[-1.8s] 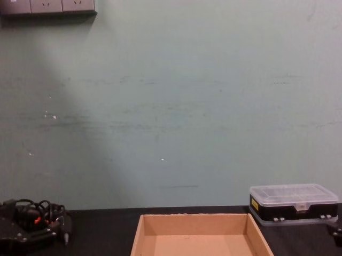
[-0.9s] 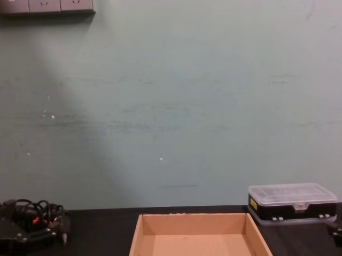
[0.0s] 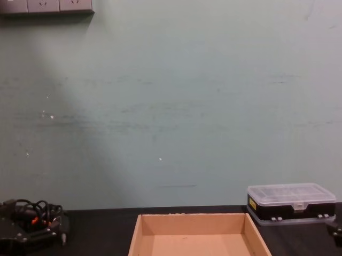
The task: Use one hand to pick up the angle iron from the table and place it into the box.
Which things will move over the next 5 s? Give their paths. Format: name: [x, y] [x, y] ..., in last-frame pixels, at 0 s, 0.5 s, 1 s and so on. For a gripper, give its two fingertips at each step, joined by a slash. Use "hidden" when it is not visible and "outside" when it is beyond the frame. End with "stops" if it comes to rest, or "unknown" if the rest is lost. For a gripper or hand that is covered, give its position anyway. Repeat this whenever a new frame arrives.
robot's right gripper: [331, 228]/outside [332, 218]/outside [332, 188]/outside [329, 219]/outside outside outside outside outside outside outside outside

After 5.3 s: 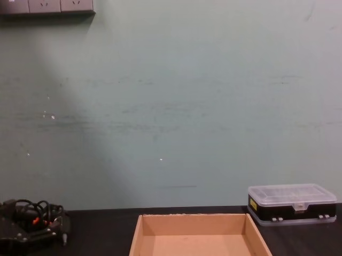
silver angle bracket: hidden [278, 212] [239, 214] [234, 235] hidden [224, 255] stops
robot's right gripper: outside [265, 207]/[272, 187] [227, 210]/[237, 194] [219, 240]/[227, 223] [220, 251]/[230, 228] [228, 224]/[244, 193] [260, 238]/[270, 197] outside outside outside outside

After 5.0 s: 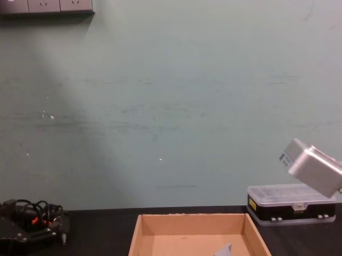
silver angle bracket: hidden hidden hidden hidden [210, 219] [185, 230] [180, 249] hidden hidden hidden hidden
robot's right gripper: outside outside outside outside [211, 214]/[212, 209] [177, 235]/[178, 231] outside/[179, 252] outside/[177, 250] [183, 243]/[190, 210] [217, 232]/[222, 193] outside/[216, 253]

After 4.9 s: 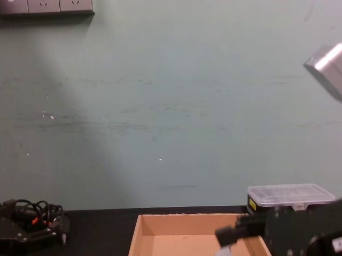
silver angle bracket: hidden hidden hidden hidden hidden hidden hidden [197, 207] [191, 214] [182, 225] [183, 247]
robot's right gripper: outside/[220, 238] outside outside outside outside outside outside [195, 225]/[202, 204] [195, 227]/[204, 209] [183, 233]/[192, 216] [179, 243]/[193, 216]

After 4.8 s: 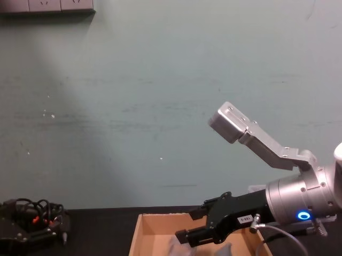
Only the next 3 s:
robot's right gripper: [180, 237]/[191, 217] [178, 238]/[195, 207] [214, 190]/[238, 165] [287, 198]/[319, 175] [303, 230]/[337, 205] [301, 227]/[336, 202] [301, 226]/[335, 202]

